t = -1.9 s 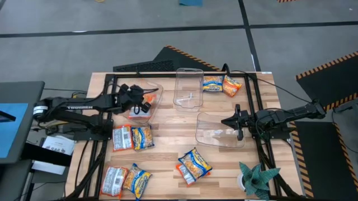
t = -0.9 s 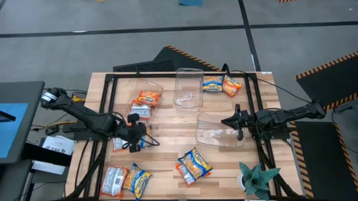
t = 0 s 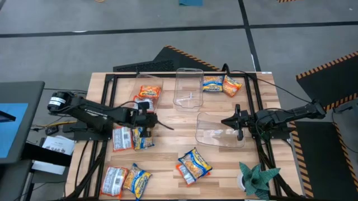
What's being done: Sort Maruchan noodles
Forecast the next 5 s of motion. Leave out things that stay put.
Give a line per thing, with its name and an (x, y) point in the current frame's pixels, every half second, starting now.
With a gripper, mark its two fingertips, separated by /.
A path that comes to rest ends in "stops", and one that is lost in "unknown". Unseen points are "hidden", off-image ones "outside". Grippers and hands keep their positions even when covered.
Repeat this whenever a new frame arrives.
orange ramen packet: (231, 86) (231, 86) (231, 86) (231, 86) (231, 86) (231, 86) (231, 86) (231, 86) (230, 84) (233, 87) (224, 80)
robot's left gripper: (154, 118)/(154, 118) (160, 121)/(160, 121) (161, 120)/(161, 120) (153, 113)/(153, 113) (151, 111)/(151, 111) stops
robot's right gripper: (221, 122)/(221, 121) (221, 122)/(221, 121) (221, 122)/(221, 121) (221, 122)/(221, 121) (234, 100)/(234, 98) (216, 81)/(217, 80) (229, 87)/(236, 86) (228, 92)/(236, 91) (227, 93)/(234, 91) (235, 96)/(235, 96) (236, 87)/(236, 87)

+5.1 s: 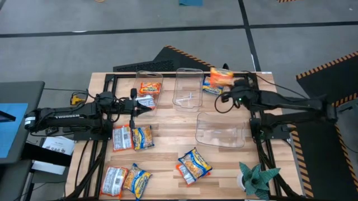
orange ramen packet: (222, 78) (188, 80) (171, 84) (178, 88) (186, 93) (189, 94) stops
orange ramen packet with white label: (123, 138) (123, 138) (123, 138) (123, 138) (123, 138) (123, 138) (123, 138) (123, 138) (123, 138) (122, 133) (122, 127)
robot's left gripper: (152, 109)/(152, 109) (151, 101)/(151, 101) (151, 99)/(151, 99) (151, 99)/(151, 99) (151, 100)/(151, 100) (152, 106)/(152, 106) (150, 119)/(150, 122) (135, 140)/(134, 148) (126, 141)/(126, 149) (124, 138)/(125, 145) (126, 136)/(126, 137)
robot's right gripper: (229, 85)/(229, 85) (193, 88)/(193, 88) (187, 81)/(187, 81) (196, 83)/(197, 82) (192, 85)/(198, 80) (195, 98)/(200, 92) (190, 114)/(193, 106) (190, 111)/(194, 103) stops

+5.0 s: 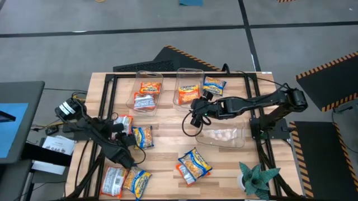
orange ramen packet: (189, 94) (189, 94) (189, 94) (189, 94) (189, 94) (189, 94) (189, 93) (188, 87) stops
orange ramen packet with white label: (122, 127) (131, 131) (138, 102) (171, 89) (185, 95) (187, 98) (187, 99) (185, 96) (188, 98) stops
robot's left gripper: (126, 136)/(126, 137) (127, 128)/(127, 128) (139, 105)/(139, 105) (169, 88)/(169, 88) (185, 93)/(185, 93) (180, 83)/(181, 90) (158, 94)/(158, 102) (146, 98)/(146, 106) (147, 99)/(146, 107) (147, 99)/(146, 107) (149, 105)/(147, 112)
robot's right gripper: (189, 110)/(193, 103) (189, 110)/(193, 102) (189, 110)/(192, 102) (188, 110)/(191, 102) (188, 110)/(191, 102) (188, 110)/(191, 102) (190, 108)/(193, 101) (190, 99)/(191, 98) (190, 96)/(191, 94) (192, 98)/(193, 97) (177, 119)/(177, 115)

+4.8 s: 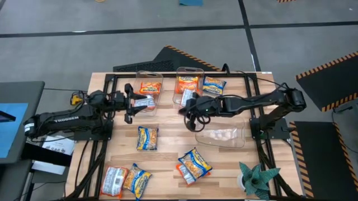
blue ramen packet: (148, 138) (148, 138) (148, 138) (150, 133) (154, 126) (156, 138) (172, 136) (195, 132) (212, 132) (216, 133) (218, 133)
robot's left gripper: (147, 97)/(147, 105) (151, 123)/(149, 130) (148, 138)/(145, 146) (146, 140)/(144, 147) (147, 132)/(147, 134) (150, 142)/(150, 142) (161, 139)/(161, 139) (183, 131)/(183, 131) (206, 128)/(205, 131) (193, 121)/(191, 127) (168, 111)/(167, 119)
robot's right gripper: (178, 113)/(179, 111) (179, 115)/(180, 109) (182, 114)/(183, 109) (182, 114)/(184, 109) (182, 114)/(184, 109) (182, 115)/(183, 110) (190, 111)/(191, 105) (196, 105)/(199, 99) (196, 105)/(198, 99) (199, 105)/(201, 99) (207, 92)/(211, 88)

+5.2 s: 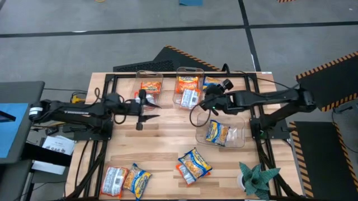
blue ramen packet: (214, 85) (214, 85) (214, 85) (214, 85) (214, 85) (213, 85) (218, 85) (218, 97) (214, 117) (212, 126) (211, 128)
robot's right gripper: (206, 90)/(210, 86) (216, 87)/(221, 85) (217, 88)/(222, 87) (219, 90)/(223, 90) (217, 92)/(221, 92) (219, 90)/(219, 90) (223, 81)/(223, 81) (223, 84)/(223, 84) (219, 119)/(219, 119) (214, 126)/(214, 125) (207, 121)/(208, 118)

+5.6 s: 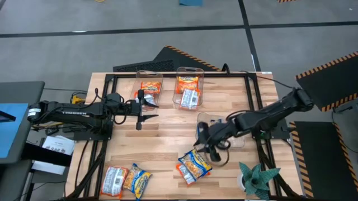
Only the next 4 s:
blue ramen packet: (195, 164) (195, 164) (195, 164) (190, 162) (182, 157) (176, 150) stops
orange ramen packet with white label: (192, 170) (192, 170) (192, 170) (187, 170) (179, 168) stops
robot's left gripper: (159, 107)/(159, 114) (159, 107)/(159, 114) (159, 106)/(159, 114) (159, 106)/(159, 113) (159, 106)/(159, 113) (159, 109)/(158, 116) (159, 119)/(157, 126) (161, 139)/(158, 144) (164, 148)/(159, 154)
robot's right gripper: (196, 153)/(194, 146) (198, 161)/(196, 155) (204, 164)/(204, 164) (204, 168)/(204, 168) (187, 155)/(187, 155) (185, 135)/(185, 135) (200, 124)/(200, 124) (198, 117)/(198, 117) (194, 119)/(194, 118)

